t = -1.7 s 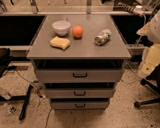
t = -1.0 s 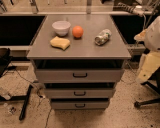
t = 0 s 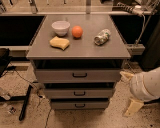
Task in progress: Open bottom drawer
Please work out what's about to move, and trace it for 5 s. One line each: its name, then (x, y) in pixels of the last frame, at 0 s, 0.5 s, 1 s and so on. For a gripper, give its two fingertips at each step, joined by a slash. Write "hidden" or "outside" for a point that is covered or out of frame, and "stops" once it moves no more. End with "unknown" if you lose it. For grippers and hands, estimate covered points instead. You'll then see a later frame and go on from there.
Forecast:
robot gripper with yellow fingers: (120, 72)/(124, 116) (121, 71)/(124, 113) (118, 74)/(121, 115) (114, 82)/(115, 121) (108, 91)/(108, 126) (106, 94)/(106, 126) (104, 96)/(103, 127) (101, 97)/(101, 127) (101, 98)/(101, 125) (101, 98)/(101, 124) (102, 99)/(101, 123)

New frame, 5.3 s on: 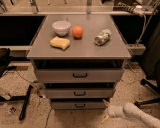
robot gripper with yellow fingers: (103, 100)/(101, 122) (100, 100)/(98, 122) (98, 99)/(95, 120) (96, 98)/(93, 118) (96, 98)/(93, 117) (96, 98)/(93, 115) (96, 98)/(93, 110) (94, 101)/(93, 107) (94, 102)/(93, 108) (94, 103)/(93, 108) (94, 103)/(93, 108)

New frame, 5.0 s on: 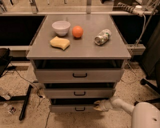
grey drawer with black handle: (80, 105) (80, 106) (80, 107) (80, 109) stops
robot gripper with yellow fingers: (94, 103)/(93, 108) (95, 102)/(94, 116) (97, 109)/(96, 121) (99, 120)/(99, 125) (102, 127)/(102, 127) (100, 118)/(99, 123) (100, 110)/(98, 127) (101, 108)/(100, 127) (97, 106)/(96, 127) (97, 107)/(95, 126) (95, 109)/(93, 122)

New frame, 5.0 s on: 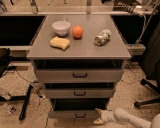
grey drawer with black handle: (80, 109) (80, 110) (80, 112) (80, 111) (80, 111) (80, 111) (80, 111) (80, 112) (80, 114) stops
robot gripper with yellow fingers: (95, 109)/(93, 122) (95, 111)/(94, 118) (94, 115)/(94, 119) (94, 114)/(94, 119) (94, 114)/(94, 118) (94, 111)/(93, 125) (97, 109)/(95, 127) (96, 114)/(95, 124) (97, 120)/(97, 125) stops

